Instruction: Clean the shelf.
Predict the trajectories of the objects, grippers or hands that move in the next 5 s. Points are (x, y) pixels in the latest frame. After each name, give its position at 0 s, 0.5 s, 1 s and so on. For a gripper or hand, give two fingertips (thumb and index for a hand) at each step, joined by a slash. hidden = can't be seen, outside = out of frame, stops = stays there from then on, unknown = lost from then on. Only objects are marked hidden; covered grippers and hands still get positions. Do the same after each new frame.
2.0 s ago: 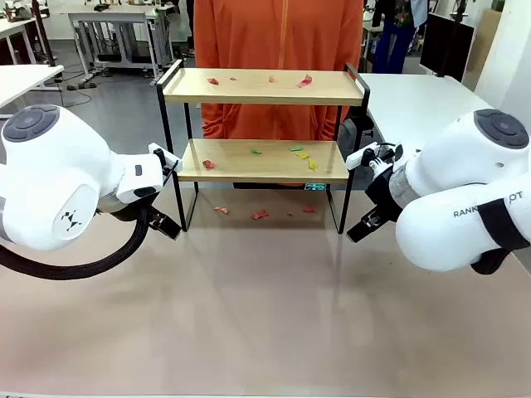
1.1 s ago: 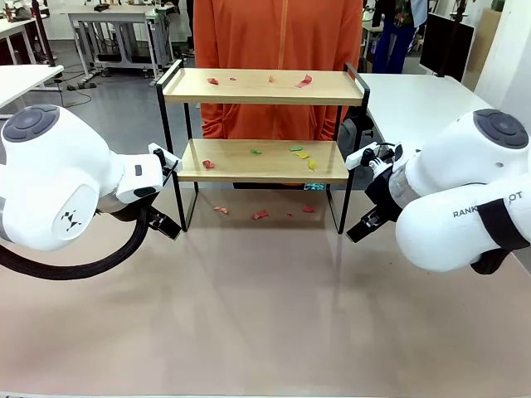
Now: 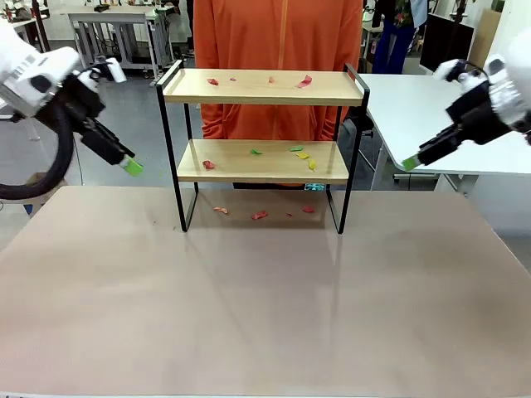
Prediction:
turquoise microfiber duster: (314, 187) (314, 187) (314, 187) (314, 187) (314, 187) (314, 187) (314, 187) (314, 187) (330, 162) (348, 130) (386, 103)
robot's left gripper: (140, 173)/(134, 159) (127, 175)/(135, 157) (127, 175)/(135, 156) (107, 154)/(115, 140) (95, 160)/(106, 141) (90, 167)/(100, 145) (84, 159)/(93, 137) (77, 152)/(85, 131) stops
robot's right gripper: (421, 153)/(404, 166) (426, 170)/(423, 185) (426, 168)/(422, 183) (441, 160)/(443, 171) (447, 154)/(452, 167) (450, 146)/(455, 160) (453, 142)/(458, 156) stops

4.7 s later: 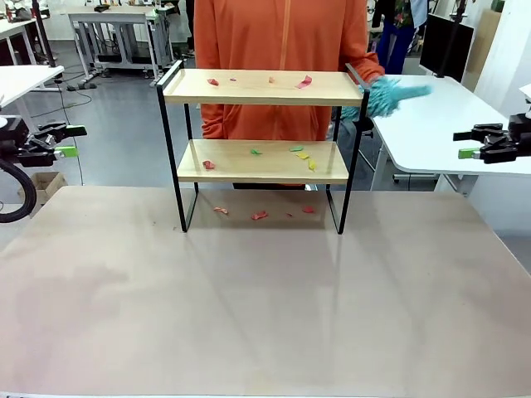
turquoise microfiber duster: (383, 98) (388, 107) (392, 117) (394, 116) (393, 114) stops
hand on the right: (373, 85)/(379, 96) (380, 94)/(388, 102) (388, 102)/(397, 108) (389, 101)/(398, 107) (386, 99)/(395, 105) stops
robot's right gripper: (454, 140)/(459, 154) (454, 140)/(459, 154) (454, 140)/(459, 154) (459, 136)/(462, 150) (489, 69)/(480, 85) (477, 62)/(451, 79) (472, 69)/(445, 86) (468, 77)/(437, 93) (460, 117)/(425, 125) (437, 138)/(404, 144) (433, 139)/(400, 144)

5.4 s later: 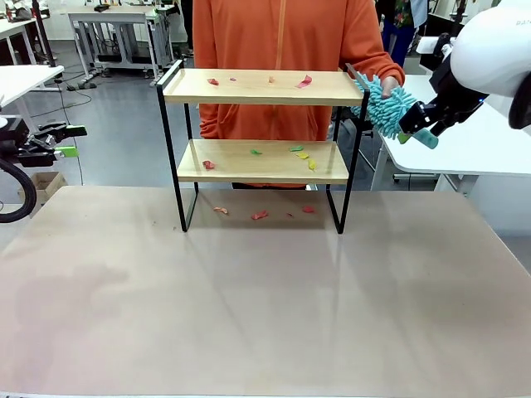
turquoise microfiber duster: (392, 111) (392, 111) (392, 112) (392, 112) (393, 114) (406, 113) (468, 115) (505, 163) (474, 231) (422, 259) (412, 257)
robot's right gripper: (418, 140)/(410, 141) (416, 141)/(415, 141) (421, 139)/(416, 139) (423, 139)/(418, 140) (423, 140)/(418, 141) (429, 138)/(424, 139) outside/(529, 131) outside outside (517, 225)/(523, 229) (508, 224)/(513, 228)

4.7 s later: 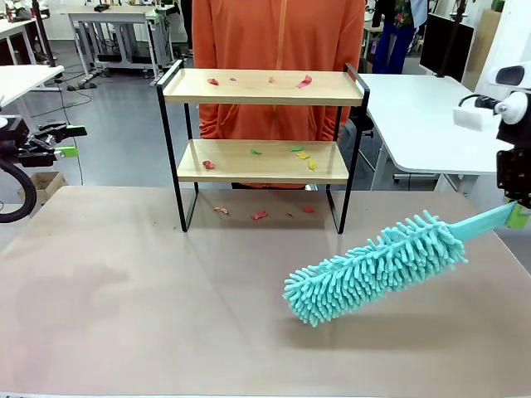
turquoise microfiber duster: (411, 255) (412, 259) (412, 259) (412, 259) (412, 259) (412, 259) (369, 217) (296, 148) (278, 151) (251, 162) (239, 143)
hand on the left: outside outside (254, 126)/(248, 133) (249, 133)/(242, 143) (246, 133)/(239, 145) (245, 133)/(239, 145) (245, 133)/(238, 145) (246, 126)/(241, 134) outside outside outside
robot's right gripper: (508, 224)/(513, 227) (508, 224)/(513, 227) (509, 223)/(514, 227) (509, 223)/(514, 227) (509, 223)/(514, 227) (509, 223)/(514, 227) (470, 200)/(473, 203) (374, 162)/(371, 164) (347, 169)/(343, 170) (303, 183)/(297, 184) (267, 173)/(259, 173)

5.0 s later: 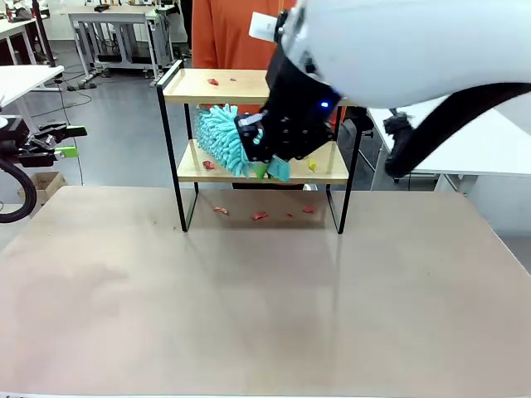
turquoise microfiber duster: (239, 143) (224, 135) (222, 135) (210, 135) (197, 137) (196, 146) (196, 152) (200, 154) (232, 159) (269, 159) (302, 161)
robot's right gripper: (267, 173)/(259, 173) (233, 161)/(225, 161) (230, 163)/(222, 162) (212, 162)/(205, 161) (187, 163)/(180, 163) (185, 172)/(178, 172) (184, 185)/(178, 184) (190, 185)/(184, 185) (225, 195)/(219, 194) (265, 196)/(259, 195) (302, 201)/(296, 200)

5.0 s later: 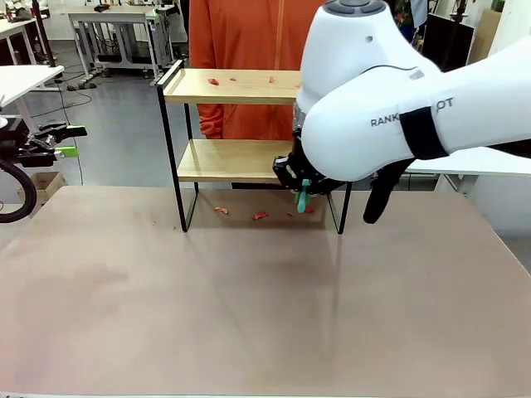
turquoise microfiber duster: (302, 161) (330, 161) (324, 154) (316, 155) (309, 157) (301, 163) (312, 178) (355, 223) (400, 265) (434, 296) (432, 296)
yellow paper scrap: hidden (358, 197) (368, 217) (368, 217) (368, 217) hidden (368, 217) hidden hidden (368, 217) (368, 217)
yellow paper scrap: hidden (348, 218) (348, 237) (348, 237) (348, 237) (348, 237) (348, 237) hidden hidden (348, 237) (348, 237)
robot's right gripper: (302, 201)/(296, 200) (337, 204)/(331, 202) (332, 195)/(326, 194) (332, 193)/(325, 192) (335, 184)/(328, 183) (342, 205)/(336, 207) (378, 211)/(375, 214) (437, 247)/(436, 250) (529, 296)/outside outside outside

